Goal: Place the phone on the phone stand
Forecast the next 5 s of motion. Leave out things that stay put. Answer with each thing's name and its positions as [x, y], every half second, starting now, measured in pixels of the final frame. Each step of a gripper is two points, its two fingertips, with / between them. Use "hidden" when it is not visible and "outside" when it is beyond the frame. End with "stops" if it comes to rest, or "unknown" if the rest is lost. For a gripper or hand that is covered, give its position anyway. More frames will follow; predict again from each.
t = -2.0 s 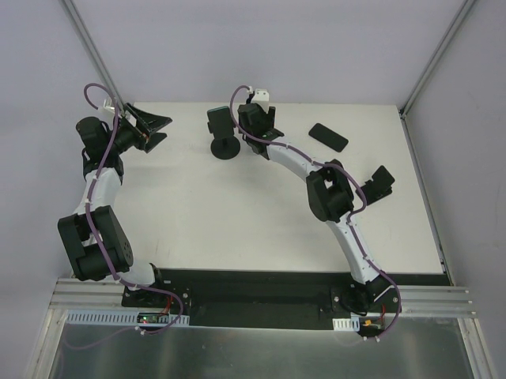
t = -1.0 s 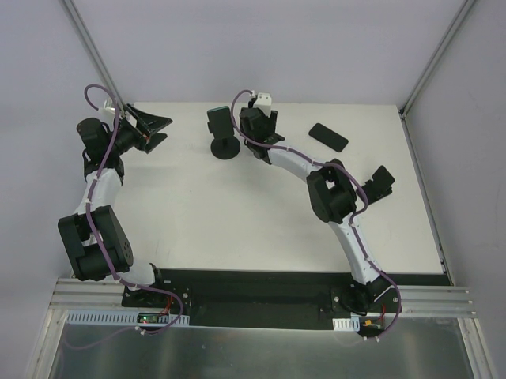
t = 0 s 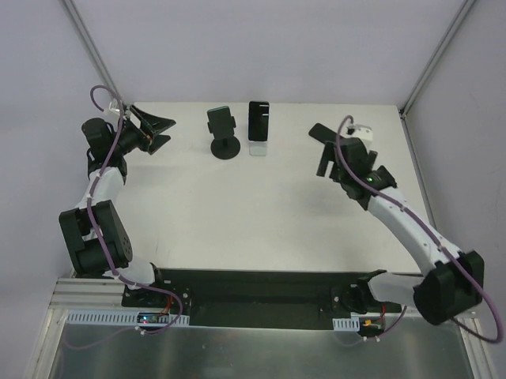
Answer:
black folding phone stand: [376, 186] [376, 186] [376, 186] [376, 185] [370, 186] [336, 186] [289, 183] [283, 183] [273, 188] [273, 185] [273, 183]
robot's left gripper: [170, 134]/[174, 120] [175, 135]/[179, 121] [176, 135]/[180, 121] [176, 135]/[180, 121] [176, 134]/[180, 121] [202, 129]/[210, 128] [264, 165]/[270, 170] [272, 177]/[275, 178] [269, 180]/[270, 180] [272, 181]/[274, 181] [274, 181]/[275, 181]
robot's right gripper: [325, 166]/[353, 172] [369, 188]/[392, 206] [370, 176]/[391, 193] [376, 171]/[394, 188] [377, 170]/[391, 183] [332, 163]/[348, 170] [292, 173]/[306, 170] [286, 173]/[302, 171] [277, 193]/[294, 191] [277, 183]/[294, 181] [275, 190]/[298, 185]

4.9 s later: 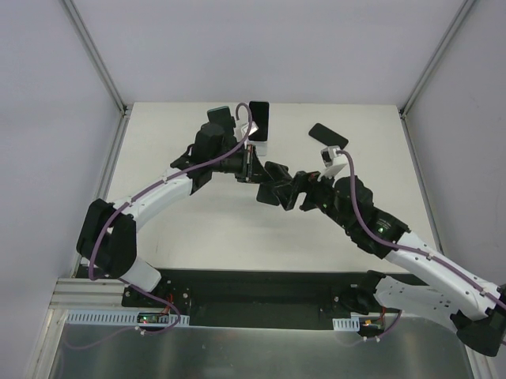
black folding phone stand: [273, 183] [277, 181] [279, 182] [281, 185] [278, 191] [277, 191] [266, 180] [260, 173] [259, 165] [283, 159] [275, 167]
robot's left gripper: [274, 181]/[275, 181] [276, 177]/[276, 177] [279, 180]/[279, 180] [282, 183]/[282, 183] [279, 191]/[279, 190] [278, 187]/[278, 187] [266, 177]/[267, 177] [257, 171]/[258, 171] [245, 165]/[253, 165] [214, 144]/[227, 143] [258, 170]/[271, 174]
robot's right gripper: [273, 188]/[296, 183] [286, 201]/[299, 193] [279, 193]/[291, 184] [281, 184]/[290, 176] [276, 193]/[276, 193] [271, 202]/[282, 197] [267, 188]/[292, 187] [262, 171]/[288, 175] [273, 170]/[273, 170] [302, 158]/[302, 158] [292, 168]/[292, 168]

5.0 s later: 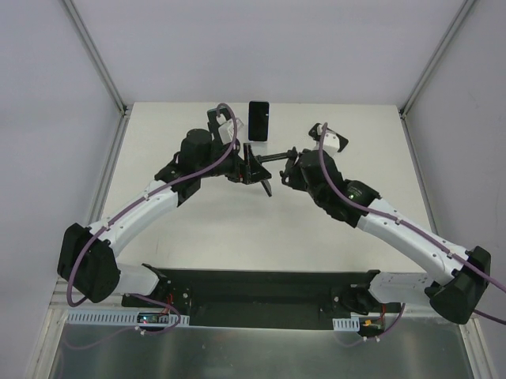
black folding phone stand: [274, 167] [264, 167] [274, 179] [278, 180] [277, 181] [289, 168] [294, 131] [285, 126] [284, 131] [284, 132] [285, 135]
robot's left gripper: [258, 170]/[271, 174] [258, 167]/[259, 167] [272, 178]/[273, 178] [277, 180]/[277, 180] [272, 181]/[274, 181] [249, 167]/[261, 167] [207, 143]/[229, 151] [200, 145]/[224, 155] [198, 145]/[222, 154] [199, 146]/[223, 155] [202, 147]/[225, 157]
robot's right gripper: [290, 170]/[290, 170] [271, 175]/[273, 175] [281, 181]/[310, 171] [269, 187]/[296, 176] [270, 183]/[292, 178] [291, 166]/[313, 165] [290, 126]/[309, 128] [277, 127]/[295, 127] [276, 129]/[294, 130] stops

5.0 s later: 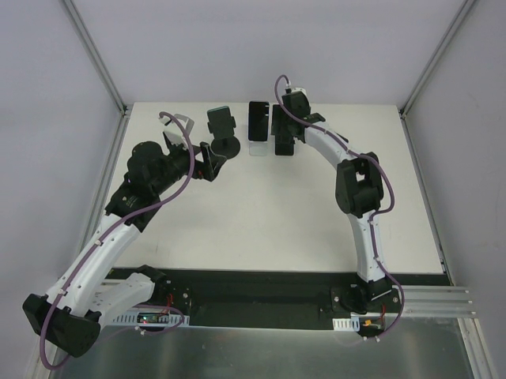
robot's left gripper: [202, 147]/[225, 157] [205, 148]/[227, 158] [209, 151]/[231, 161] [216, 155]/[236, 165] [218, 157]/[238, 166] [220, 158]/[239, 168] [222, 159]/[240, 169] stops
robot's right gripper: [276, 130]/[296, 131] [276, 126]/[301, 125] [319, 119]/[341, 126] [325, 126]/[343, 134] [326, 124]/[342, 133] [323, 131]/[339, 143] [316, 149]/[337, 154] [317, 152]/[339, 153] [314, 148]/[337, 149] [313, 146]/[336, 147] [313, 132]/[331, 142]

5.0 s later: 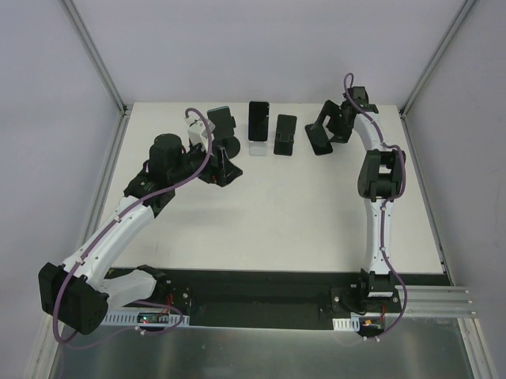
black smartphone: [319, 139] [311, 139] [304, 143] [303, 144] [303, 144] [301, 152] [297, 173] [287, 200] [285, 205] [282, 202] [279, 199]
robot's left gripper: [225, 162]/[242, 170] [226, 163]/[243, 171] [228, 165]/[244, 172] [229, 166]/[245, 173] [230, 167]/[246, 174] [231, 168]/[247, 174] [231, 168]/[247, 174] [231, 167]/[246, 173] [231, 152]/[247, 155] [216, 165]/[234, 172] [206, 161]/[226, 168]
robot's right gripper: [312, 130]/[330, 141] [312, 132]/[322, 139] [302, 148]/[314, 155] [304, 136]/[318, 147] [310, 116]/[312, 121] [301, 121]/[304, 126] [301, 148]/[305, 152] [289, 183]/[304, 190] [290, 201]/[312, 213] [280, 195]/[299, 210] [272, 188]/[295, 198]

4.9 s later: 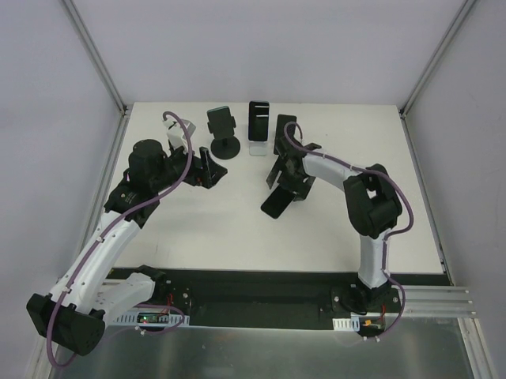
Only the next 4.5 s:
black smartphone: [279, 200] [279, 198] [280, 199] [282, 201] [283, 199] [282, 192] [283, 171] [287, 127] [288, 119] [287, 121]
robot's right gripper: [273, 188]/[295, 199] [271, 191]/[294, 196] [274, 193]/[291, 196] [273, 198]/[295, 197] [276, 197]/[293, 197] [274, 187]/[292, 185] [274, 167]/[292, 165] [275, 113]/[294, 111] [282, 110]/[300, 109] [280, 113]/[298, 113]

